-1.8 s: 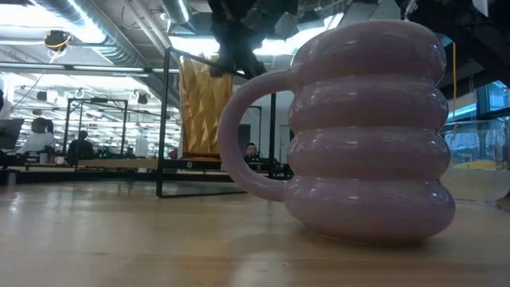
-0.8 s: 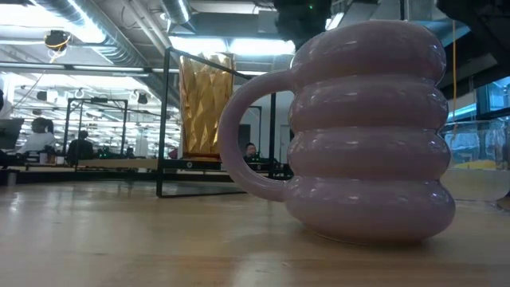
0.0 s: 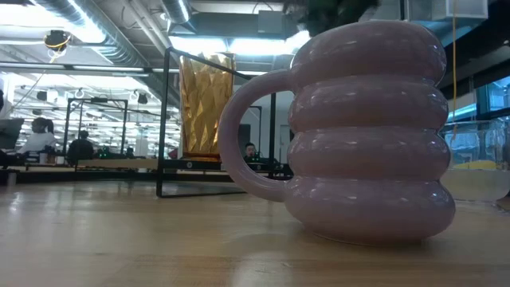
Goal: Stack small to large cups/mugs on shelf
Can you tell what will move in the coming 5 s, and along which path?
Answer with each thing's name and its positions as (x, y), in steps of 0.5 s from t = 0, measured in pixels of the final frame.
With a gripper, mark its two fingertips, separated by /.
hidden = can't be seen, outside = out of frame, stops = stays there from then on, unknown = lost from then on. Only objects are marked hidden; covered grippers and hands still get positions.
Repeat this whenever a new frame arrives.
magenta plastic cup: hidden hidden hidden hidden hidden hidden hidden (238, 93) (201, 75) (180, 71) (173, 76)
robot's right gripper: (308, 60)/(309, 63) (379, 85)/(383, 87) (384, 119)/(395, 125) (383, 129)/(396, 135) (378, 133)/(384, 136) (359, 101)/(359, 102) (302, 88)/(302, 88) (245, 87)/(245, 88) (211, 64)/(211, 64) (200, 60)/(200, 61) (194, 66)/(195, 67)

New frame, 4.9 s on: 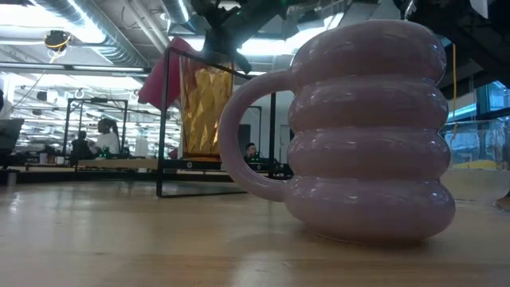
magenta plastic cup: (171, 74) (181, 82) (191, 91) (194, 94) (194, 94) (194, 94) (194, 95) (194, 111) (192, 128) stops
robot's left gripper: outside outside outside outside outside outside (182, 30)/(182, 30) (189, 41)/(188, 41) (180, 38)/(180, 38) (181, 73)/(181, 73) (181, 97)/(181, 97)
robot's right gripper: (192, 64)/(193, 65) (209, 79)/(210, 79) (208, 79)/(209, 79) (210, 80)/(211, 81) (210, 80)/(210, 81) (206, 76)/(206, 76) (202, 74)/(203, 74) (203, 74)/(204, 75) (209, 77)/(209, 77) (221, 85)/(221, 86) (211, 95)/(211, 95)

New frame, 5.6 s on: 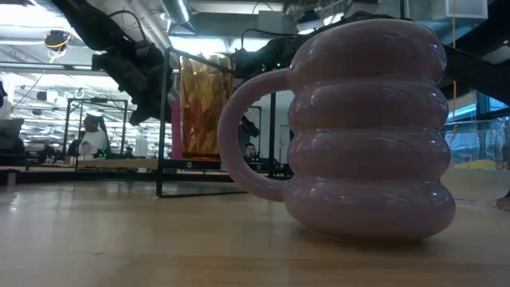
magenta plastic cup: (190, 128) (185, 127) (179, 125) (177, 123) (175, 122) (172, 121) (167, 121) stops
robot's left gripper: (175, 122)/(175, 122) (175, 130)/(175, 130) (172, 130)/(172, 129) (167, 131)/(167, 131) (160, 122)/(160, 121) (155, 119)/(155, 118) (154, 115)/(154, 114) (153, 103)/(153, 103) (134, 97)/(134, 96) (126, 79)/(126, 79) (135, 104)/(136, 103)
robot's right gripper: (203, 125)/(203, 125) (195, 122)/(195, 122) (191, 123)/(191, 123) (191, 123)/(191, 123) (186, 122)/(187, 122) (183, 119)/(183, 119) (190, 120)/(191, 122) (209, 111)/(210, 113) (251, 88)/(253, 89) (259, 78)/(261, 79) (259, 75)/(261, 76)

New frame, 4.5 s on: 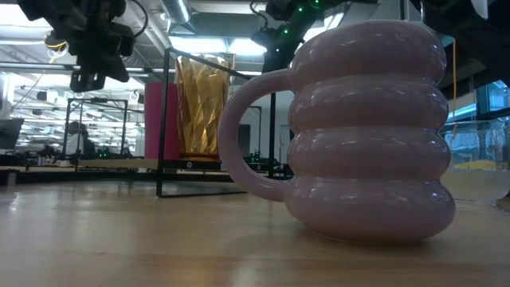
robot's left gripper: (126, 79)/(126, 79) (135, 104)/(136, 103) (147, 107)/(147, 106) (141, 103)/(141, 102) (130, 46)/(130, 45) outside outside outside outside outside outside
robot's right gripper: (259, 78)/(261, 79) (259, 75)/(261, 76) (258, 74)/(260, 75) (259, 73)/(261, 74) (278, 38)/(280, 43) (283, 8)/(286, 23) outside/(285, 3) outside outside outside outside

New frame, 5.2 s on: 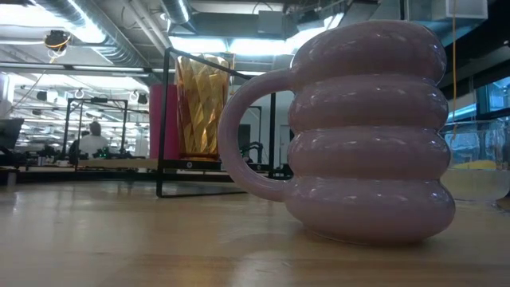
light pink bubble mug: (355, 132) (355, 132) (355, 132) (355, 132) (355, 132) (355, 132) (355, 132) (355, 132) (350, 133) (337, 132) (322, 123)
robot's left gripper: outside outside outside outside outside outside outside outside (311, 51)/(290, 42) (311, 79)/(295, 76) (278, 82)/(269, 82)

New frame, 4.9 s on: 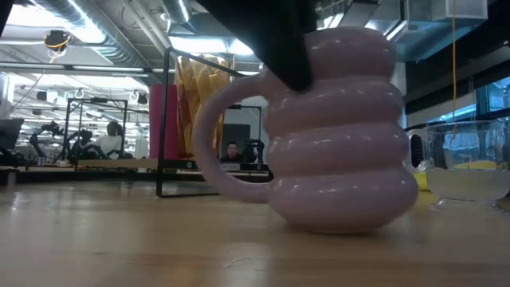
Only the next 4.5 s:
light pink bubble mug: (321, 131) (324, 93) (247, 20) hidden hidden hidden (134, 56) (127, 104) (139, 120) (139, 130)
robot's left gripper: (289, 80)/(276, 79) (292, 51)/(287, 49) outside outside outside outside (130, 51)/(130, 51) (138, 93)/(138, 92) (148, 106)/(148, 105) (149, 118)/(149, 117)

